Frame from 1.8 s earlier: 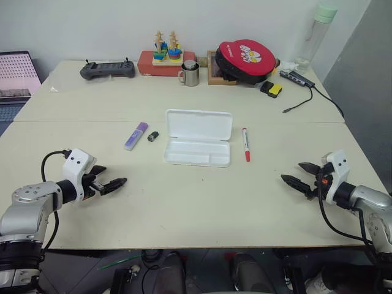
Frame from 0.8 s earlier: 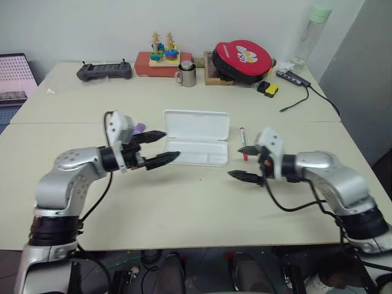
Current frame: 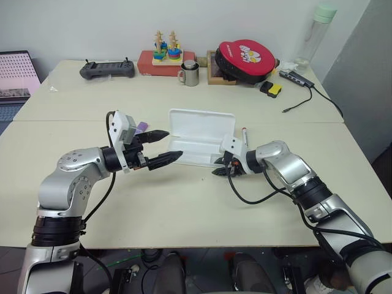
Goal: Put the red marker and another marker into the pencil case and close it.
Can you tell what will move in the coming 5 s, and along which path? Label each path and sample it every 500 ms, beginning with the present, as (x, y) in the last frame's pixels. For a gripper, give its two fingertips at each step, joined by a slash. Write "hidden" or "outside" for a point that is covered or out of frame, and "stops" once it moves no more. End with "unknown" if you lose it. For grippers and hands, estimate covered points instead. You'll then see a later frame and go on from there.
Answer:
white plastic pencil case: (201, 139) (196, 148) (190, 159) (190, 160) (190, 160) (190, 160) (188, 161) (184, 162) (186, 162) (188, 161) (190, 160)
red and white marker: (246, 145) (246, 145) (246, 145) (246, 145) (246, 145) (246, 145) (241, 128) (236, 107) (202, 111) (197, 137) (193, 163)
left gripper: (183, 153)/(170, 133) (179, 161)/(166, 142) (176, 170)/(165, 150) (187, 165)/(176, 143) (201, 156)/(190, 132) (202, 143)/(190, 121) (190, 146)/(177, 125) (175, 152)/(162, 132) (154, 167)/(139, 149) (148, 163)/(131, 147) (142, 158)/(122, 146)
right gripper: (212, 172)/(214, 162) (209, 178)/(210, 172) (205, 188)/(206, 184) (221, 174)/(231, 167) (241, 154)/(262, 143) (241, 153)/(261, 148) (239, 140)/(254, 136) (239, 122)/(248, 118) (217, 127)/(221, 121) (206, 144)/(210, 130) (196, 161)/(199, 139)

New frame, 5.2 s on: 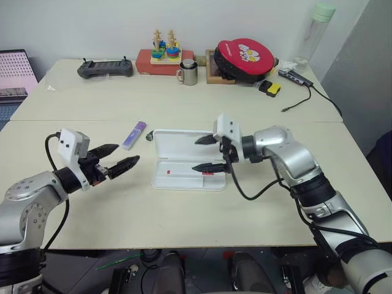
purple highlighter: (135, 135) (135, 135) (136, 135) (135, 132) (154, 102) (179, 167) (181, 176) (179, 179) stops
left gripper: (140, 157)/(119, 145) (131, 147)/(107, 144) (141, 144)/(123, 140) (136, 142)/(127, 140) (153, 115)/(143, 111) (166, 172)/(164, 160) (168, 180)/(168, 168) (165, 184)/(165, 171) (176, 179)/(174, 154) (167, 162)/(161, 144) (159, 145)/(148, 135)
right gripper: (192, 168)/(195, 143) (180, 136)/(194, 110) (177, 135)/(192, 109) (181, 134)/(196, 108) (198, 131)/(211, 102) (208, 148)/(218, 118) (205, 160)/(216, 131) (204, 161)/(215, 132) (203, 160)/(214, 130) (202, 142)/(216, 114) (200, 124)/(218, 98)

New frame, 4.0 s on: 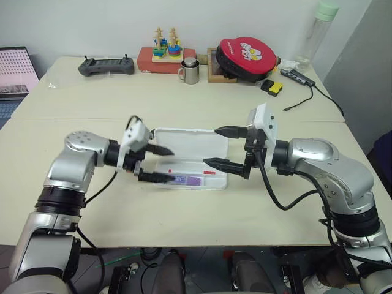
small black sharpener: (153, 134) (153, 134) (153, 134) (153, 132) (153, 129) (158, 117) (197, 158) (212, 179) (215, 180) stops
left gripper: (176, 179)/(174, 154) (167, 162)/(161, 144) (159, 145)/(148, 135) (156, 138)/(147, 131) (155, 133)/(149, 129) (160, 121)/(155, 118) (198, 162)/(194, 157) (212, 182)/(209, 173) (214, 185)/(212, 172) (217, 189)/(214, 169) (201, 168)/(190, 147)
right gripper: (203, 160)/(214, 130) (202, 142)/(216, 114) (200, 124)/(218, 98) (200, 120)/(218, 94) (201, 120)/(218, 94) (205, 123)/(223, 97) (224, 150)/(238, 122) (228, 167)/(240, 139) (226, 169)/(238, 141) (225, 170)/(236, 143) (220, 127)/(235, 104)

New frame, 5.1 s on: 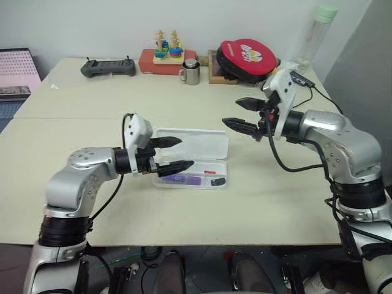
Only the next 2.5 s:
white plastic pencil case: (190, 160) (190, 161) (189, 162) (190, 175) stops
left gripper: (194, 162)/(182, 141) (174, 152)/(160, 134) (155, 143)/(138, 126) (157, 153)/(142, 136) (159, 157)/(142, 141) (139, 153)/(118, 144)
right gripper: (222, 119)/(235, 102) (207, 124)/(215, 113) (192, 129)/(195, 125) (189, 173)/(191, 169) (201, 173)/(205, 168) (256, 148)/(269, 138)

